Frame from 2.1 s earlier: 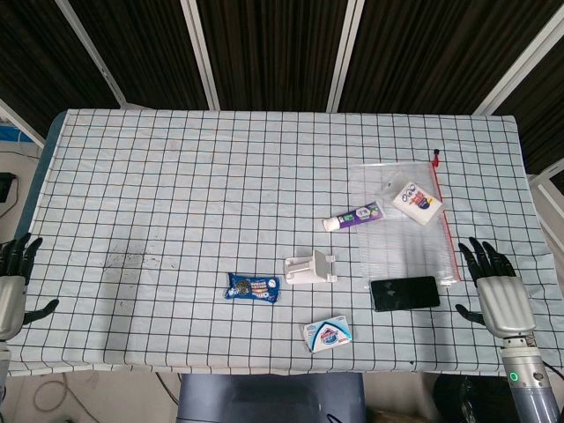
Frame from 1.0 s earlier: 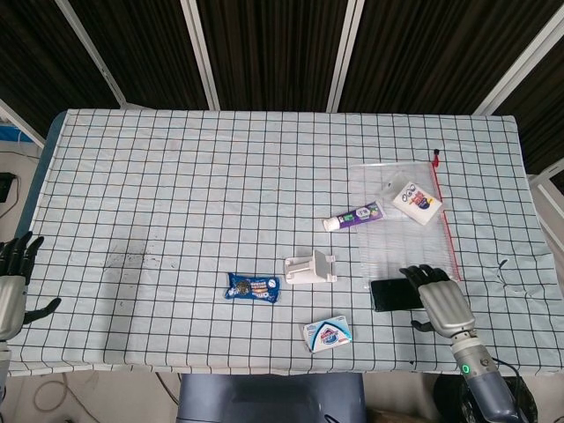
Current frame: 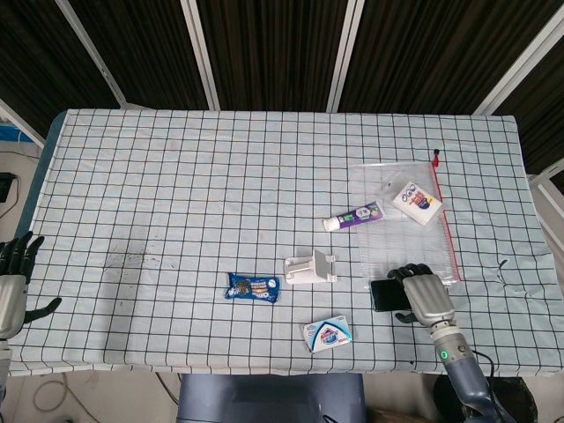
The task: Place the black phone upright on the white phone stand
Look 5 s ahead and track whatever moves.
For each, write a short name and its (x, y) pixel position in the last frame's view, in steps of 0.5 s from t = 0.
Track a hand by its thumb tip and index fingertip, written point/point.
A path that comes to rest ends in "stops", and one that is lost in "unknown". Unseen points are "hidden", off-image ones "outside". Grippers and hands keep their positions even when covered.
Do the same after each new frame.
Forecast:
black phone: (405, 293) (405, 293) (405, 293) (406, 294) (406, 295) (404, 291) (394, 278) (373, 253) (351, 249) (335, 253) (328, 250)
right robot hand: (396, 315)/(388, 275) (393, 313)/(387, 275) (398, 311)/(392, 274) (400, 312)/(396, 277) (400, 311)/(397, 279) (397, 308)/(395, 275) (387, 295)/(388, 261) (366, 272)/(373, 238) (343, 266)/(350, 235) (331, 270)/(334, 238) (327, 266)/(329, 236)

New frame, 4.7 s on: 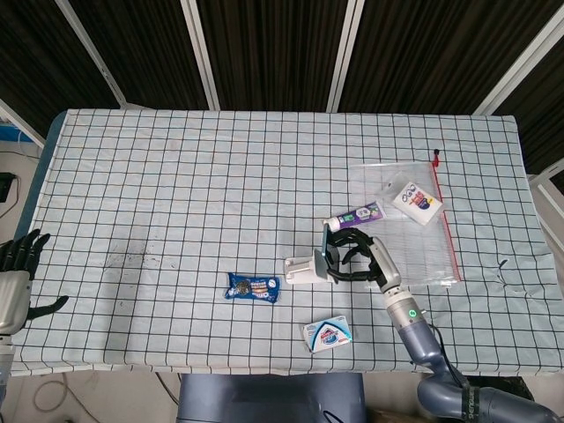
black phone: (330, 254) (327, 248) (325, 246) (324, 246) (325, 249) (324, 250) (323, 254) (323, 256) (316, 260) stops
right robot hand: (328, 271)/(330, 239) (326, 263)/(328, 234) (324, 261)/(325, 232) (323, 261)/(323, 232) (323, 264)/(324, 235) (323, 266)/(324, 237) (321, 270)/(323, 239) (319, 273)/(322, 241) (318, 275)/(332, 225) (364, 282)/(378, 224) (421, 289)/(432, 228)

